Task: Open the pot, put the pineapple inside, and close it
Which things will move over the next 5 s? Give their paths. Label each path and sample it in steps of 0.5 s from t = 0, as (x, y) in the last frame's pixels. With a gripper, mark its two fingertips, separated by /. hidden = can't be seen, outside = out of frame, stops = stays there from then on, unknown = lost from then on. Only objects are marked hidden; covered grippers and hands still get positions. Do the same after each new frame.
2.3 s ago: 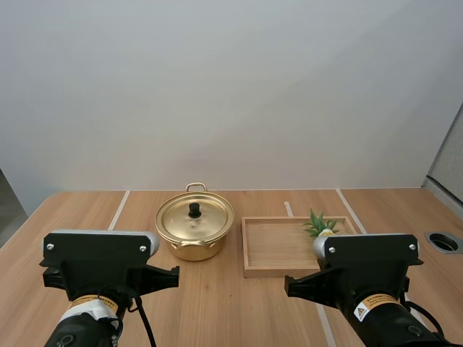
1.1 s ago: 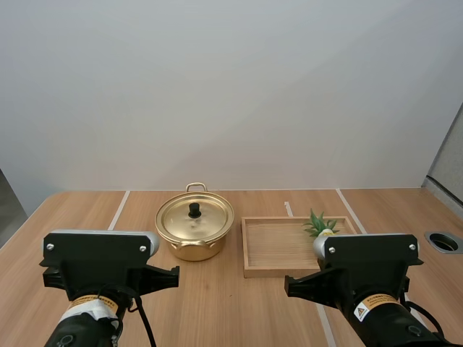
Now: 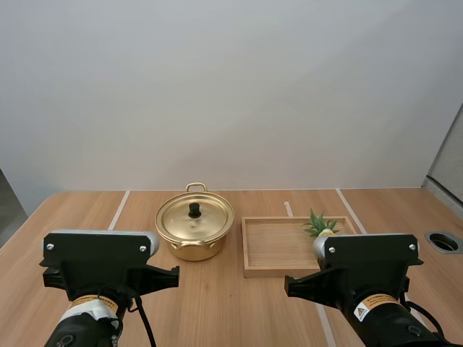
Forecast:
robot's left gripper: (132, 244)/(132, 244) (132, 244)/(132, 244) (132, 244)/(132, 244) (132, 244)/(132, 244) (132, 244)/(132, 244) (132, 244)/(132, 244) (131, 242)/(131, 242) (107, 158)/(107, 158) (77, 85)/(77, 85) (53, 9)/(53, 9) outside
robot's right gripper: (324, 259)/(324, 259) (324, 259)/(324, 259) (324, 259)/(324, 259) (324, 259)/(324, 259) (324, 259)/(324, 259) (324, 259)/(324, 259) (325, 248)/(325, 248) (356, 160)/(356, 160) (414, 85)/(414, 85) (383, 33)/(383, 33) (380, 44)/(380, 44)

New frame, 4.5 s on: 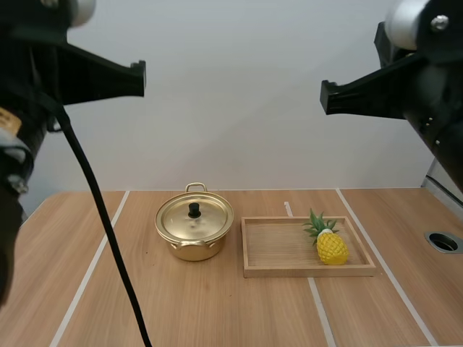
robot's left gripper: (53, 9)/(53, 9) outside (133, 12)/(133, 12) (153, 66)/(153, 66) (137, 62)/(170, 72) (138, 70)/(180, 83) (162, 139)/(195, 148) (176, 175)/(206, 182) (183, 196)/(211, 202) (185, 205)/(210, 212) (186, 209)/(210, 216)
robot's right gripper: (383, 33)/(383, 33) (380, 44)/(380, 44) (386, 55)/(386, 55) (379, 89)/(379, 89) (379, 92)/(379, 92) (378, 94)/(378, 94) (375, 101)/(375, 101) (375, 103)/(375, 103) (375, 106)/(375, 106) (375, 110)/(375, 110) (374, 115)/(374, 115)

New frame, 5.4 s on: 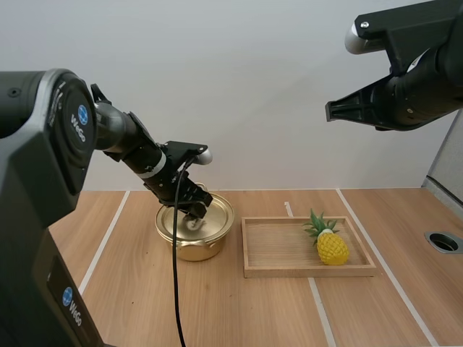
gold pot lid: (195, 217) (197, 213) (192, 175) (171, 89) (143, 18) (125, 9) (106, 0) stops
robot's left gripper: (191, 210)/(204, 214) (193, 210)/(202, 213) (189, 172)/(200, 175) (168, 85)/(182, 89) outside outside stops
robot's right gripper: (374, 118)/(374, 118) (373, 120)/(373, 120) (373, 120)/(373, 120) (373, 120)/(373, 120) (373, 120)/(373, 120) (370, 123)/(370, 123) (367, 126)/(367, 126) (354, 155)/(354, 155) (338, 157)/(372, 152) (326, 194)/(363, 188) (320, 213)/(355, 206)

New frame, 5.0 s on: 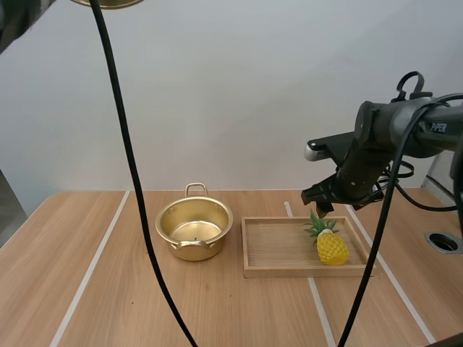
toy pineapple: (328, 240) (328, 240) (328, 240) (329, 240) (329, 224) (337, 176) (341, 142) (328, 131) (272, 139) (239, 159) (215, 178)
robot's right gripper: (320, 213)/(355, 206) (317, 232)/(349, 226) (314, 254)/(346, 249) (316, 252)/(343, 247) (315, 244)/(343, 240) (319, 181)/(350, 177) (325, 141)/(362, 138) (308, 139)/(346, 134) (244, 150)/(278, 137) (209, 168)/(241, 152) (201, 188)/(229, 174)

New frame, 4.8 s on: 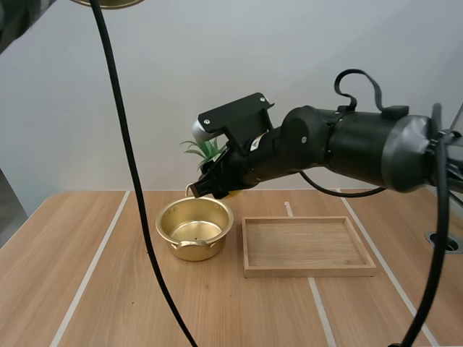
toy pineapple: (219, 171) (209, 190) (202, 206) (199, 216) stops
robot's right gripper: (203, 182)/(232, 168) (198, 202)/(224, 188) (191, 219)/(214, 203) (192, 230)/(214, 214) (191, 230)/(213, 215) (192, 232)/(213, 218) (192, 232)/(213, 218) (190, 233)/(215, 217) (181, 219)/(206, 202) (174, 190)/(201, 174) (175, 121)/(206, 106)

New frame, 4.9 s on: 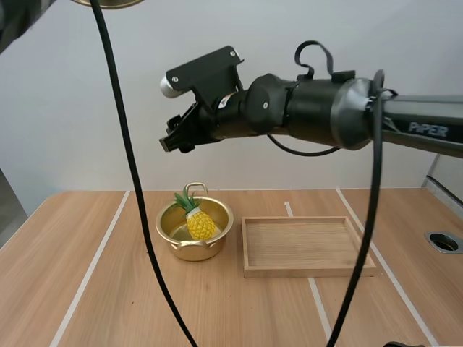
gold pot lid: (105, 0) (105, 0) (105, 0) (105, 0) (105, 0) (105, 0) (113, 0) (146, 28) (189, 91) (194, 142) (199, 187)
robot's left gripper: outside outside outside outside outside outside outside outside/(158, 1) (185, 93)/(199, 97) (190, 155)/(202, 159) (193, 180)/(204, 182)
robot's right gripper: (172, 132)/(205, 116) (240, 70)/(272, 60) (321, 28)/(322, 28) (344, 64)/(344, 64) (344, 66)/(344, 66) (346, 62)/(346, 62) stops

